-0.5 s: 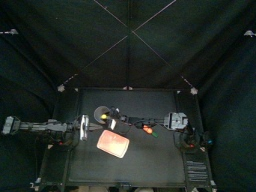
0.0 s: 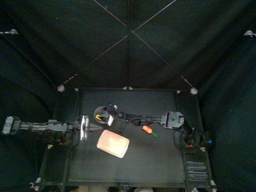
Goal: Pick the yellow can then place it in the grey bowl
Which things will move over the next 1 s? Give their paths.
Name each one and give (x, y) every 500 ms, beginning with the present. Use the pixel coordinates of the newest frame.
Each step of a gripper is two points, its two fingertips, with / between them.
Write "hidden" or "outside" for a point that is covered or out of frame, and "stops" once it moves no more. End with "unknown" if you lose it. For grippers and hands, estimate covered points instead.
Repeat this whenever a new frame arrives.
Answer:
right gripper: (100, 114)/(98, 120) (108, 111)/(106, 121) (124, 123)/(124, 132)

